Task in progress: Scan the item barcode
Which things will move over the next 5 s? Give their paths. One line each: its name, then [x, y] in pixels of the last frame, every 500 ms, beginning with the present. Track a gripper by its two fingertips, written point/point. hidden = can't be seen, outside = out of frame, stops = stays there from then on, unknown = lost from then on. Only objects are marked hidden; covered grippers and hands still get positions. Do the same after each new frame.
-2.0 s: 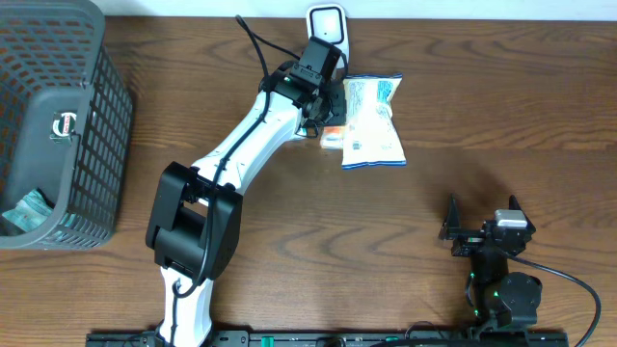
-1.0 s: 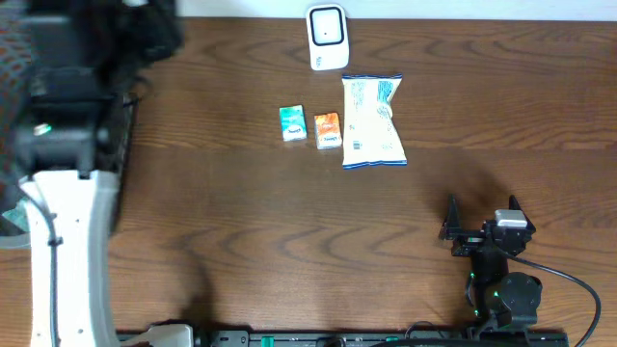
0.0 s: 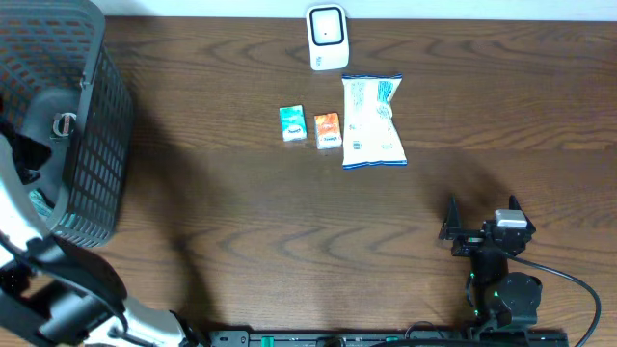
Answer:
teal snack packet: [28, 211] hidden [28, 211] hidden hidden hidden [36, 79] [182, 54] [268, 109] [271, 123] [271, 126]
robot's left gripper: [4, 203]/[33, 170] [21, 216]/[51, 189] [30, 214]/[60, 189] [30, 223]/[57, 199] [41, 219]/[44, 217] [45, 176]/[47, 173] outside [212, 55]/[216, 53] [253, 102]/[256, 102] [246, 119]/[267, 122] [205, 58]/[231, 56]

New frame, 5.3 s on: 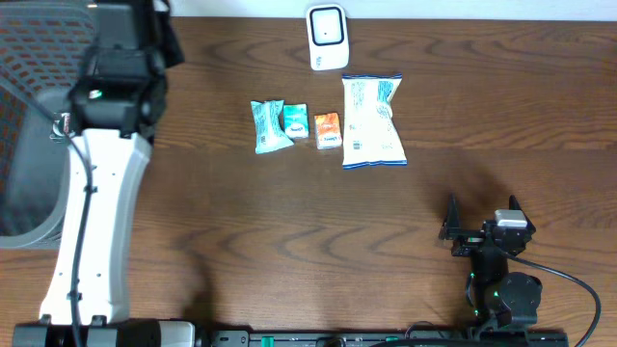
robot's left gripper: [121, 36]/[150, 25] [44, 55]/[71, 38] [3, 83]/[27, 64] [9, 97]/[30, 81] [18, 126]/[62, 107] [49, 121]/[91, 111] [62, 126]/[92, 120] [64, 126]/[90, 121] [35, 101]/[62, 90] [7, 35]/[34, 15] [160, 55]/[188, 43]

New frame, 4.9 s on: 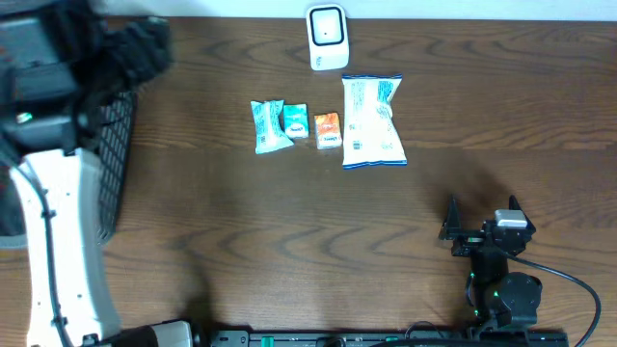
dark square packet with white ring logo: hidden hidden [224, 109] [221, 121] stops
robot's left gripper: [142, 50]/[169, 37] [207, 91]/[234, 84] [207, 115]/[235, 108] [204, 114]/[238, 108] [163, 94]/[208, 84] [145, 170]/[194, 159] [139, 229]/[196, 211] [140, 245]/[195, 223] stops
robot's right gripper: [453, 195]/[507, 196] [453, 195]/[507, 196] [453, 195]/[507, 196] [453, 195]/[507, 196] [453, 195]/[507, 196] [453, 195]/[507, 196] [453, 195]/[507, 196] [453, 195]/[507, 196] [444, 194]/[495, 191] [412, 229]/[436, 196] [444, 208]/[495, 164]

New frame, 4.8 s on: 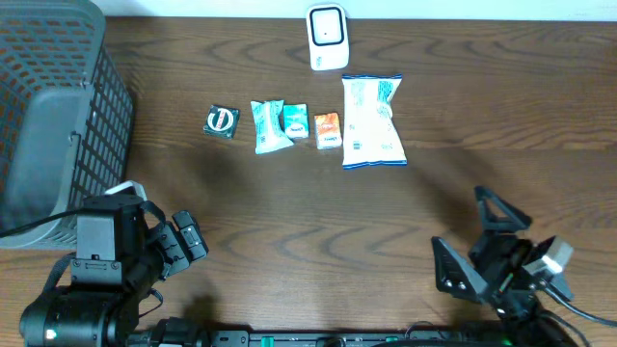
white snack bag with blue edges: [373, 120] [373, 120] [373, 120] [373, 120] [373, 120] [373, 120] [373, 120] [374, 118] [378, 124] [381, 130] [384, 133]
robot's right gripper: [437, 237]/[472, 189] [432, 144]/[485, 115] [387, 115]/[431, 100] [364, 126]/[403, 118] [362, 124]/[396, 117] [350, 89]/[388, 86] [360, 68]/[360, 68] [372, 114]/[372, 114] [389, 125]/[394, 125] [385, 148]/[385, 148] [388, 163]/[391, 162]

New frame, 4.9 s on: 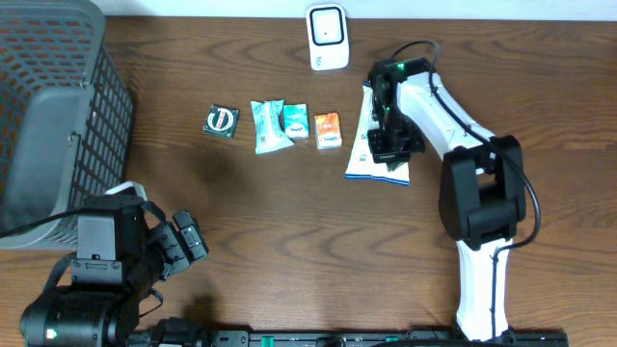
white snack bag with blue edges: [384, 133] [384, 131] [387, 131] [406, 150] [402, 153] [402, 153] [402, 153] [390, 150] stops
robot's right gripper: [390, 169]/[390, 169] [382, 99]/[385, 99] [389, 123]/[389, 123] [412, 141]/[414, 141] [395, 174]/[395, 174] [410, 149]/[415, 148] [423, 131]/[432, 132] [390, 122]/[401, 121] [389, 131]/[402, 131] [385, 190]/[402, 189] [405, 166]/[423, 165]

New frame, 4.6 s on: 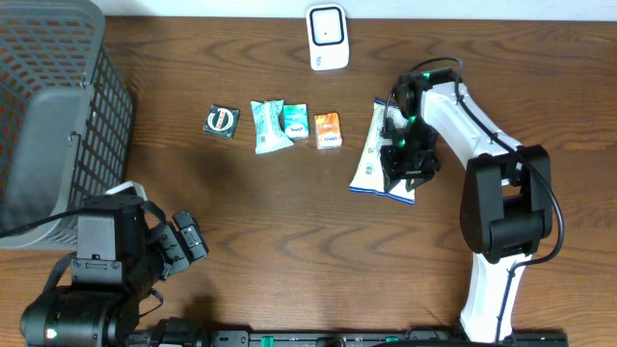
robot's right gripper: [388, 190]/[406, 189] [409, 158]/[428, 157] [402, 137]/[447, 137] [424, 122]/[468, 130] [411, 124]/[453, 132] [403, 135]/[436, 149] [397, 140]/[427, 154] [396, 133]/[425, 146] stops

